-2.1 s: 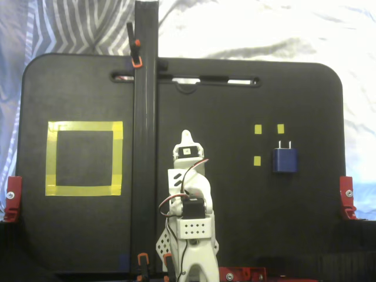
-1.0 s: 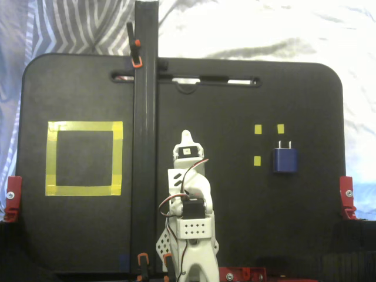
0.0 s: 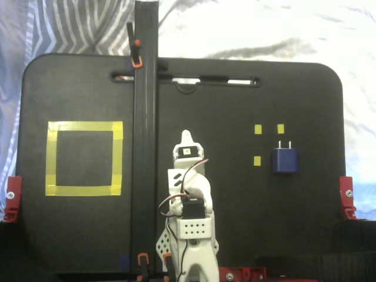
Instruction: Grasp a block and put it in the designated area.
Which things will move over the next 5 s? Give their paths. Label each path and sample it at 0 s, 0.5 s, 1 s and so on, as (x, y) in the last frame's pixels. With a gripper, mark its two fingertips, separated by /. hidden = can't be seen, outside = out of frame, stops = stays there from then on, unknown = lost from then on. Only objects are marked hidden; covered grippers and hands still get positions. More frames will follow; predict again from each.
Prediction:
white robot gripper: (186, 130)/(186, 134) (186, 130)/(186, 134) (186, 130)/(186, 134) (186, 130)/(186, 134) (189, 129)/(190, 132) (194, 118)/(196, 121) (216, 125)/(219, 127) (243, 136)/(246, 138) (265, 147)/(269, 147) (281, 156)/(285, 156) (282, 161)/(295, 161)

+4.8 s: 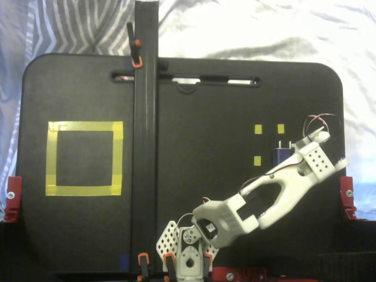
blue USB wall charger: (285, 159) (285, 159) (285, 159) (285, 159) (284, 158) (283, 156) (283, 155) (271, 141) hidden hidden hidden
white robot gripper: (290, 161)/(295, 162) (270, 160)/(295, 159) (261, 159)/(297, 161) (261, 161)/(297, 163) (263, 160)/(296, 161) (265, 159)/(295, 158) (267, 159)/(294, 155) (256, 145)/(283, 141) (222, 127)/(248, 126) (179, 121)/(204, 125) (135, 126)/(159, 133)

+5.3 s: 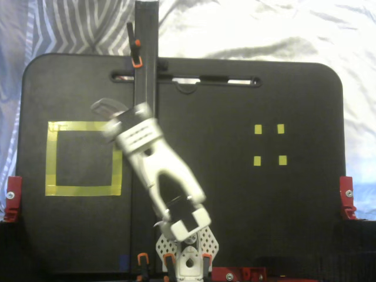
white robot gripper: (109, 136)/(132, 144) (89, 149)/(114, 154) (85, 151)/(110, 154) (83, 151)/(109, 154) (83, 152)/(109, 154) (77, 159)/(109, 154) (77, 156)/(106, 150) (79, 150)/(103, 145) (106, 120)/(123, 114) (139, 90)/(147, 85) (172, 75)/(174, 76)

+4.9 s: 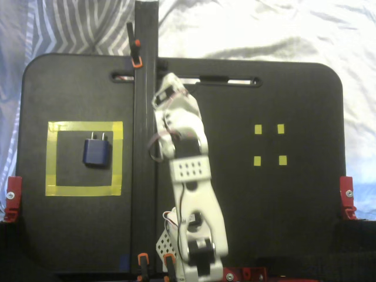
white robot gripper: (170, 74)/(173, 75) (180, 80)/(181, 79) (183, 97)/(184, 98) (186, 114)/(186, 116) (186, 128)/(186, 132) stops

